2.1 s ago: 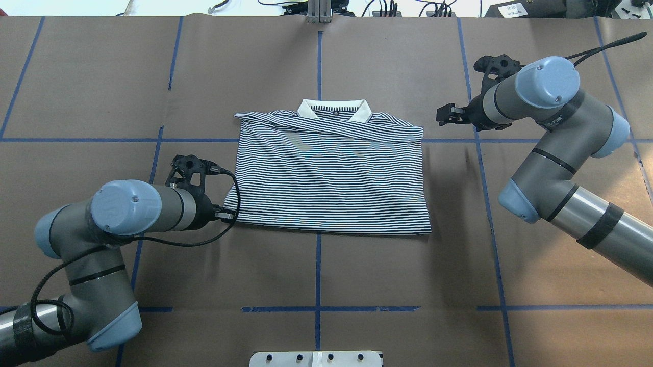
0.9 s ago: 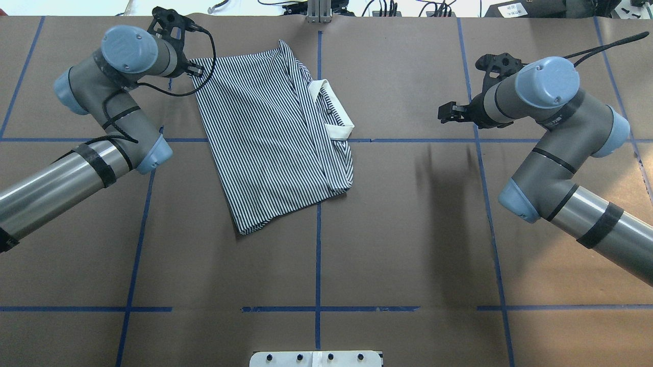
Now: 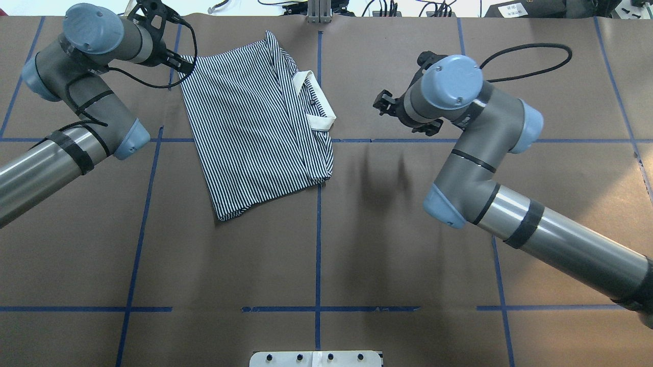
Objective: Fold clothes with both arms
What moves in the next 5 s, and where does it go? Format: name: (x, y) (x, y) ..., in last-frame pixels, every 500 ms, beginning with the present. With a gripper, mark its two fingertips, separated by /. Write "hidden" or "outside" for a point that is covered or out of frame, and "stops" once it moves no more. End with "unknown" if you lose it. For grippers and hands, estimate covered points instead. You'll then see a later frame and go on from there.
striped polo shirt with white collar: (256, 126) (256, 126) (256, 126) (266, 129) (276, 132) (287, 136) (308, 149) (320, 157) stops
robot's left gripper: (161, 50)/(189, 67) (161, 51)/(191, 69) (162, 52)/(192, 70) (162, 53)/(193, 70) (164, 54)/(195, 71) (173, 61)/(204, 77) (178, 64)/(208, 80) (182, 68)/(212, 84) stops
robot's right gripper: (383, 112)/(413, 128) (342, 111)/(361, 126) (328, 112)/(346, 127) (326, 116)/(338, 126) (328, 118)/(330, 119) (362, 139)/(363, 140) (390, 171)/(391, 172) (401, 177)/(402, 178) (396, 177)/(411, 186) (376, 196)/(413, 211) (362, 236)/(401, 241)

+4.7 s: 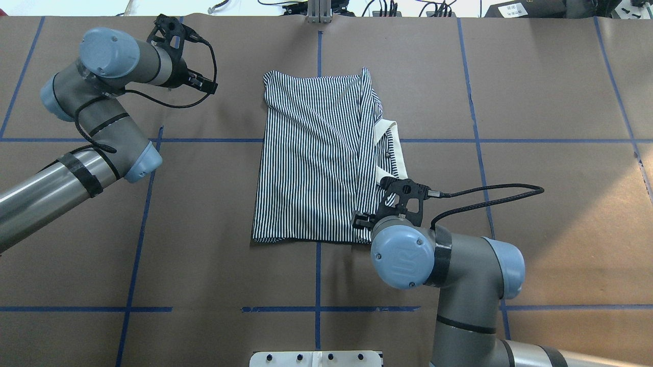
robot's right gripper: (368, 217)/(407, 227) (357, 243)/(391, 243) (355, 242)/(380, 237) (358, 240)/(379, 232) (353, 238)/(371, 228) (352, 240)/(367, 231) (353, 243)/(367, 235) (356, 241)/(366, 235) (360, 235)/(362, 234) (367, 230)/(367, 230) (379, 233)/(382, 232)

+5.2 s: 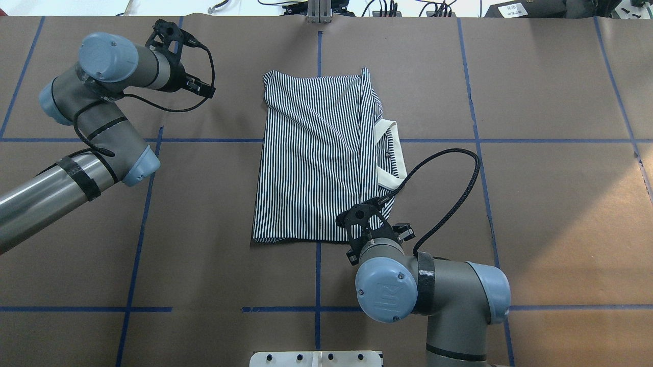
robot's right gripper: (373, 236)/(386, 230) (360, 236)/(390, 223) (363, 234)/(386, 224) (364, 231)/(377, 225) (369, 227)/(372, 226) (375, 223)/(375, 223) (402, 231)/(402, 231) (400, 248)/(417, 245) (385, 226)/(420, 220) (381, 204)/(402, 199) (368, 202)/(386, 197)

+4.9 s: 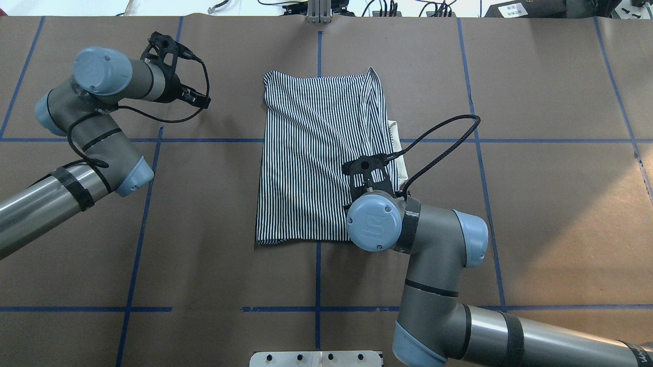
robot's left gripper: (179, 85)/(208, 100) (178, 85)/(207, 101) (178, 85)/(208, 101) (179, 85)/(208, 101) (179, 85)/(208, 101) (184, 82)/(213, 98) (189, 77)/(219, 93) (190, 78)/(219, 94) (199, 85)/(228, 100) (224, 111)/(256, 117) (250, 169)/(283, 164)
robot's right gripper: (371, 201)/(389, 197) (372, 201)/(380, 199) (382, 195)/(382, 194) (398, 198)/(400, 197) (395, 188)/(418, 183) (380, 153)/(418, 147) (374, 142)/(410, 137) (387, 137)/(422, 131) (413, 128)/(449, 120) (426, 134)/(465, 134) (445, 137)/(478, 154)

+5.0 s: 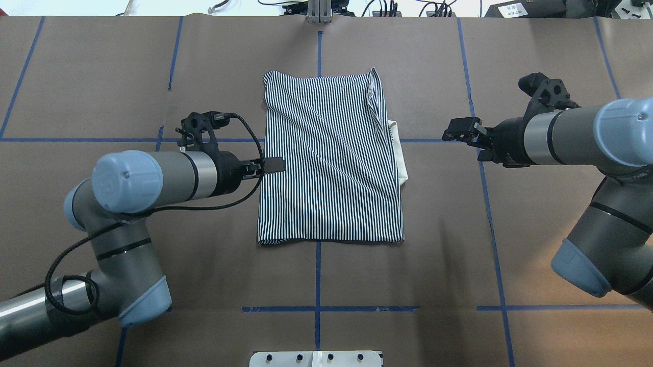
robot's left gripper: (250, 171)/(284, 165) (264, 211)/(286, 201) (259, 227)/(281, 220) (257, 229)/(278, 223) (259, 237)/(280, 231) (266, 241)/(279, 237) (272, 234)/(273, 234) (275, 231)/(275, 231) (275, 224)/(276, 224) (275, 220)/(275, 220) (275, 219)/(276, 219)
robot's right gripper: (445, 136)/(478, 154) (446, 134)/(476, 157) (445, 135)/(475, 158) (446, 135)/(476, 158) (447, 136)/(477, 159) (448, 137)/(478, 160) (446, 139)/(476, 162) (431, 161)/(453, 184) (401, 193)/(424, 213) (377, 202)/(400, 220) (371, 212)/(393, 228)

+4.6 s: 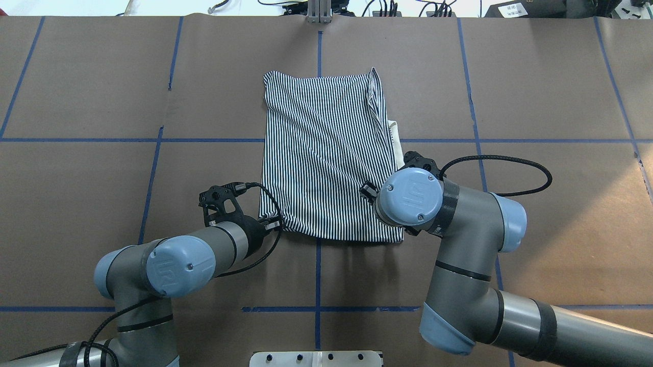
striped polo shirt with white collar: (330, 158) (330, 158) (330, 158) (330, 158) (330, 157) (329, 157) (329, 156) (324, 170) (320, 204) stops
robot's left gripper: (275, 220)/(275, 220) (275, 219)/(276, 218) (276, 218)/(277, 218) (276, 218)/(277, 218) (276, 219)/(277, 219) (277, 219)/(277, 219) (278, 220)/(279, 220) (269, 232)/(270, 232) (246, 249)/(247, 249) (264, 193)/(264, 193) (267, 161)/(268, 161)
robot's right gripper: (375, 202)/(398, 221) (371, 214)/(392, 231) (369, 224)/(389, 239) (363, 224)/(378, 236) (362, 222)/(374, 232) (370, 226)/(372, 228) (368, 225)/(370, 227) (359, 232)/(362, 234) (371, 251)/(374, 253) (365, 226)/(368, 228) (363, 191)/(366, 193)

